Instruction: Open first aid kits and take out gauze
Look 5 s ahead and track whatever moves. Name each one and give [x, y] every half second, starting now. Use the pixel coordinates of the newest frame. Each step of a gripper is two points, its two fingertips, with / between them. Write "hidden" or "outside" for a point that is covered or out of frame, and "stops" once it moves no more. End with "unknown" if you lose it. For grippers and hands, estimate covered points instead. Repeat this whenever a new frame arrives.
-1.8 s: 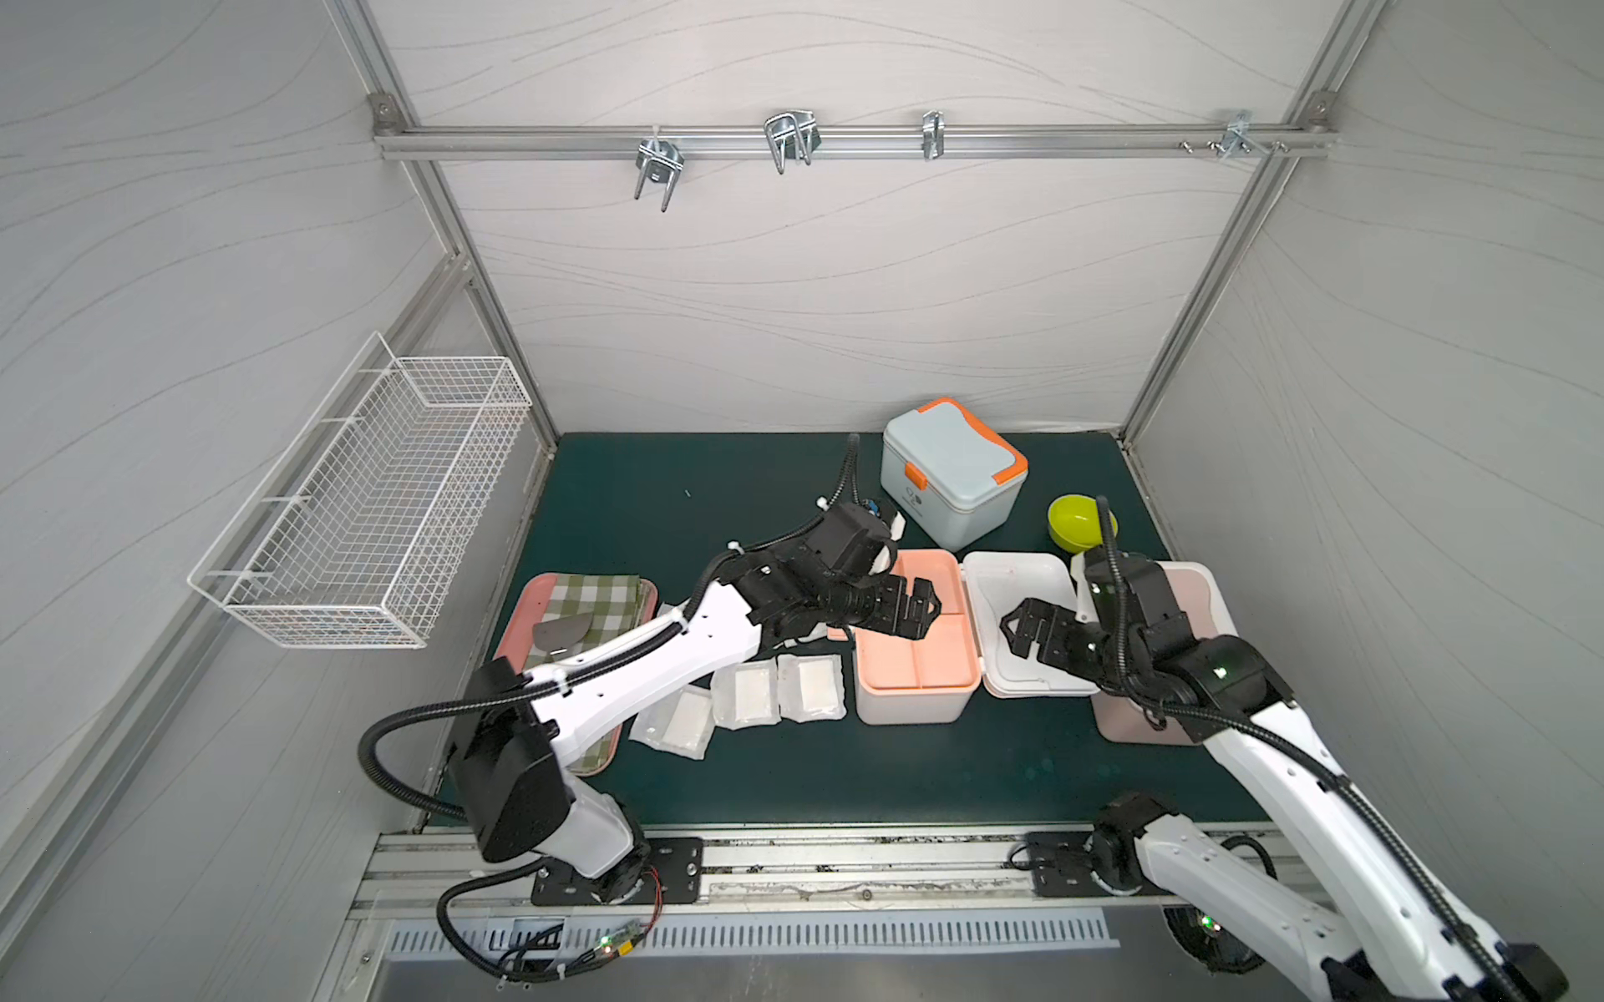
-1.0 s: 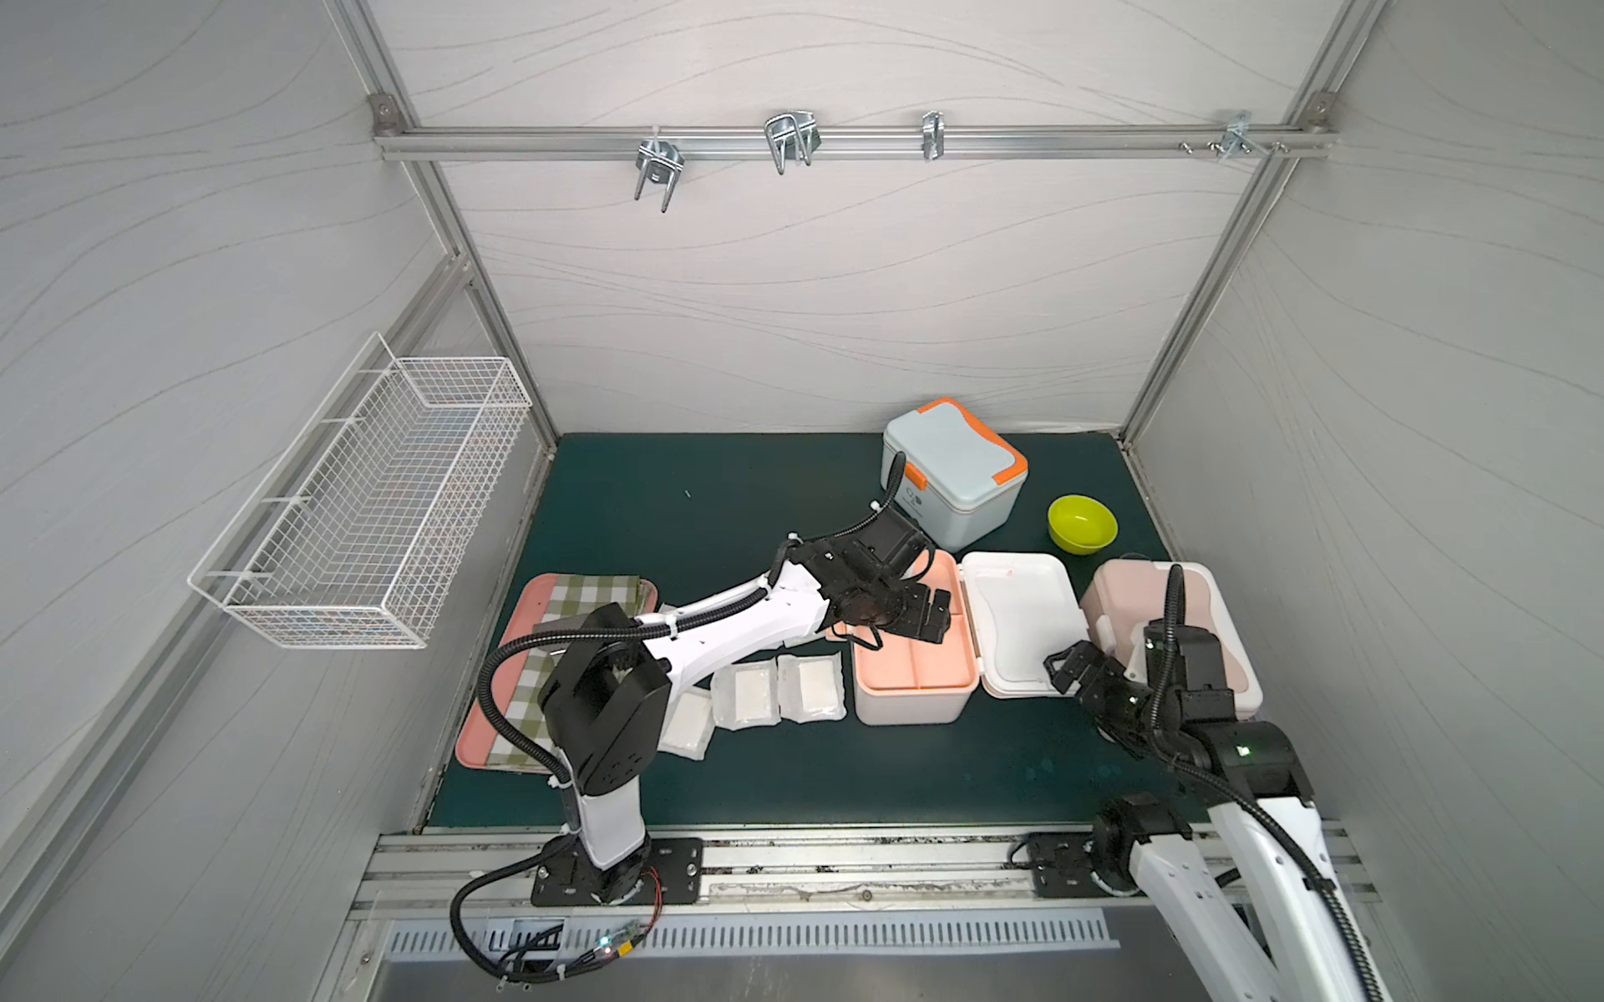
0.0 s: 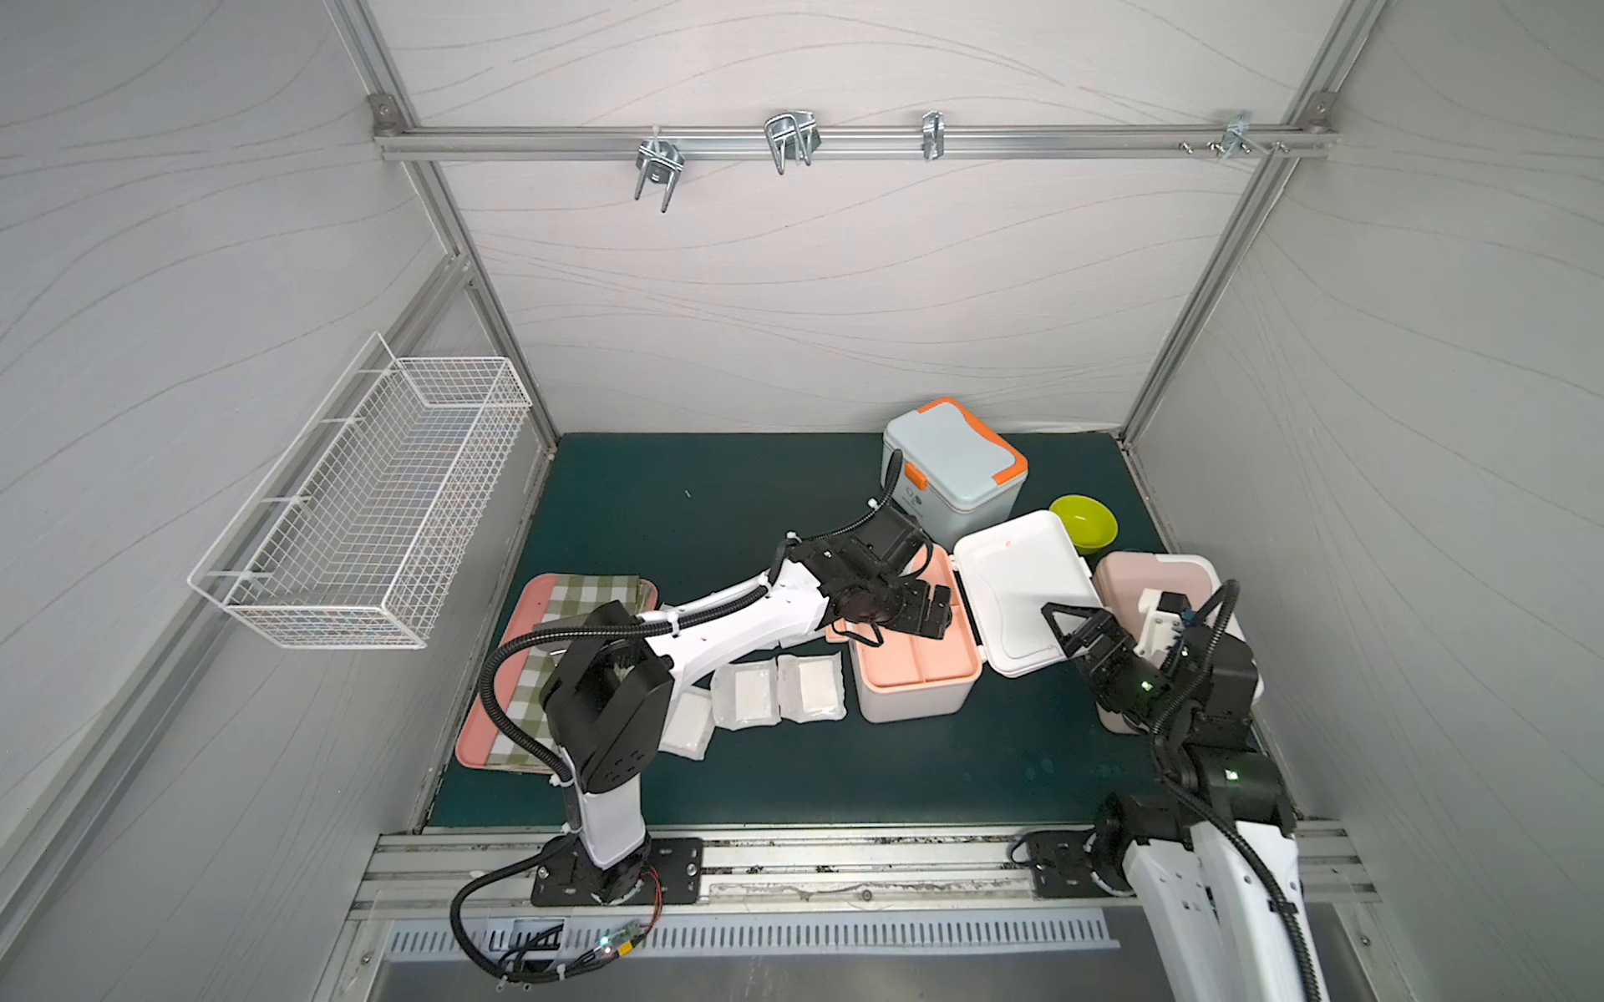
white and peach first aid box: [955, 624] [942, 619] [935, 621] [925, 624] stops
left gripper: [945, 631]/[952, 601] [960, 631]/[967, 601] [952, 639]/[960, 611] [860, 641]/[870, 609] [819, 639]/[827, 609] [813, 633]/[823, 606] [806, 627]/[819, 603] [811, 623]/[825, 600] [838, 624]/[855, 601] [856, 624]/[881, 600] [853, 618]/[876, 595]
right gripper: [1063, 644]/[1043, 606] [1065, 611]/[1038, 571] [1035, 589]/[1012, 566] [972, 604]/[947, 581] [942, 631]/[907, 606] [928, 627]/[901, 602] [913, 624]/[894, 599] stops

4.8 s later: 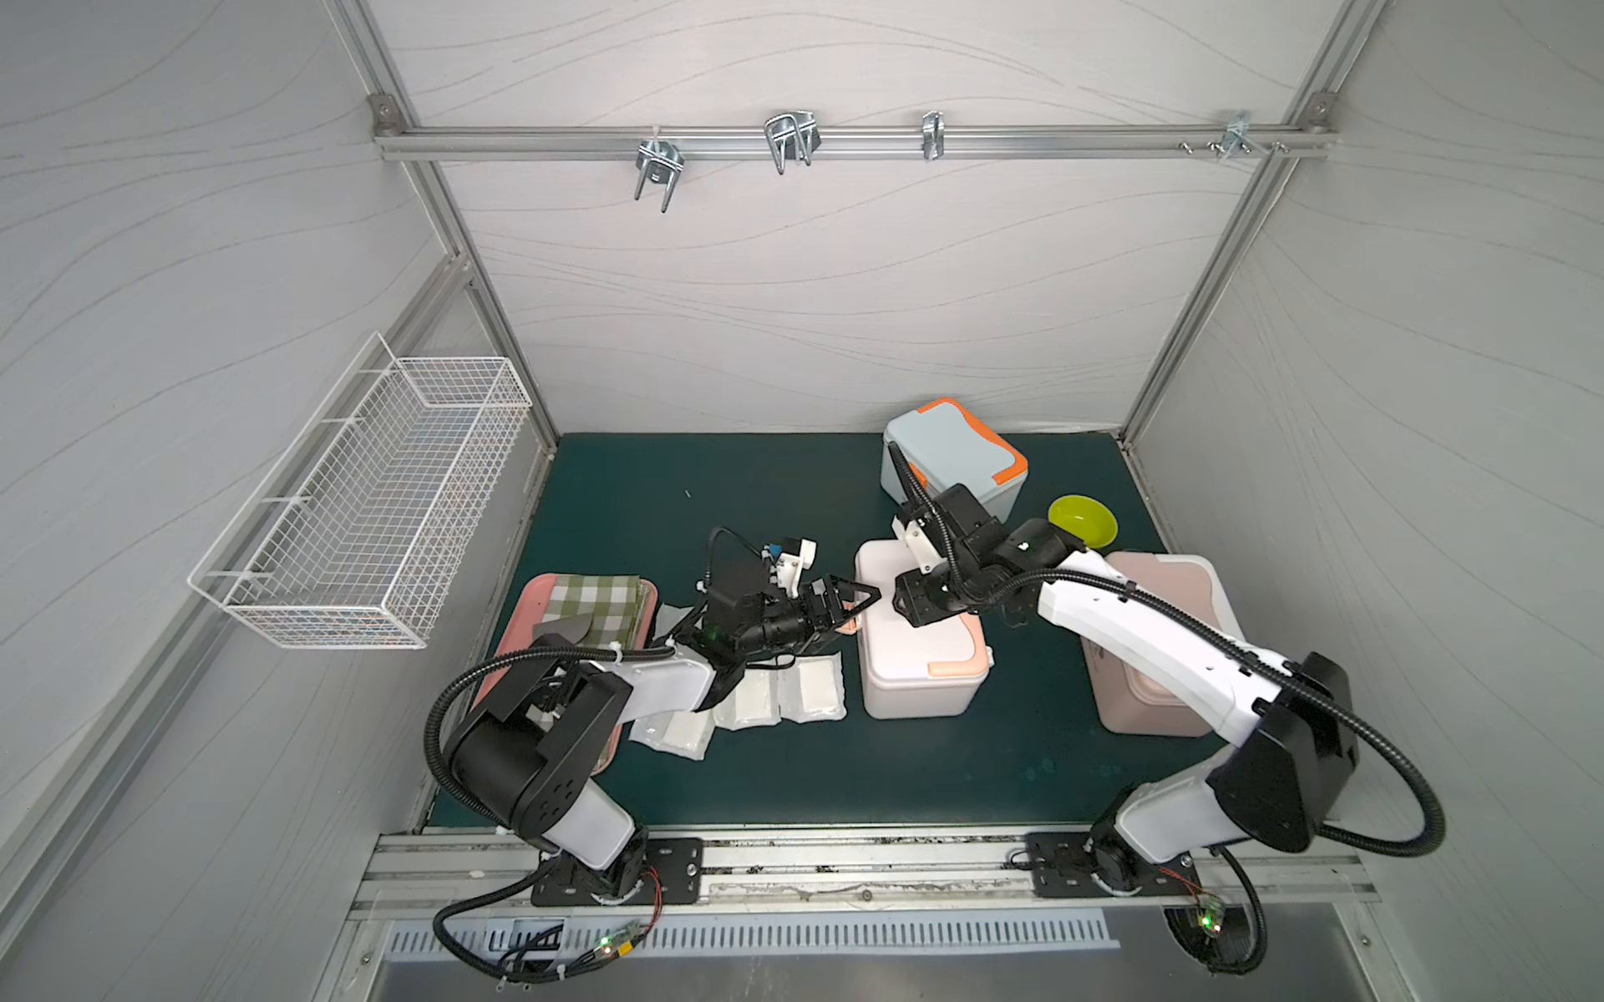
right gripper: [910, 624]/[892, 601] [910, 626]/[892, 603] [910, 628]/[892, 606] [923, 629]/[906, 608] [940, 630]/[922, 609] [956, 631]/[939, 611] [962, 631]/[945, 611] [972, 629]/[952, 611] [975, 629]/[952, 614] [962, 622]/[940, 607] [956, 599]/[935, 584]

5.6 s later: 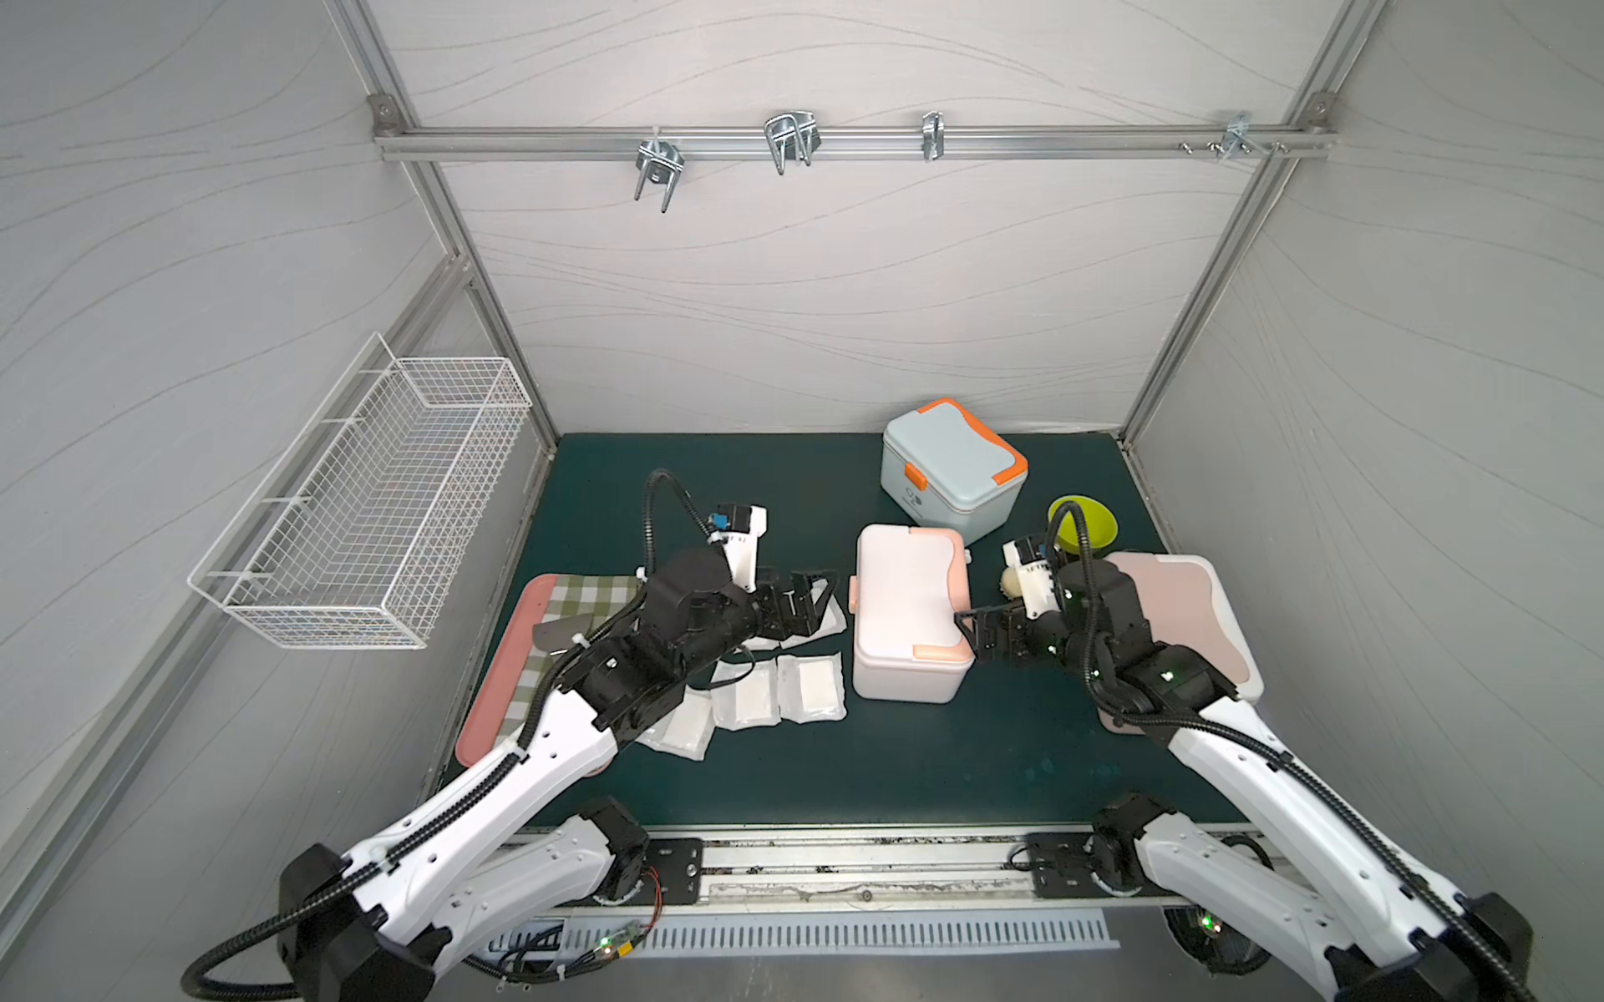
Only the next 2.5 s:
left gripper: [817, 624]/[832, 579] [704, 614]/[704, 586] [673, 624]/[671, 599] [673, 638]/[670, 613] [678, 619]/[676, 594] [681, 607]/[678, 584]
right gripper: [972, 649]/[955, 616] [1018, 626]/[1015, 594] [1013, 620]/[1011, 592] [997, 615]/[994, 589] [1001, 614]/[998, 589] [1002, 604]/[1000, 577]

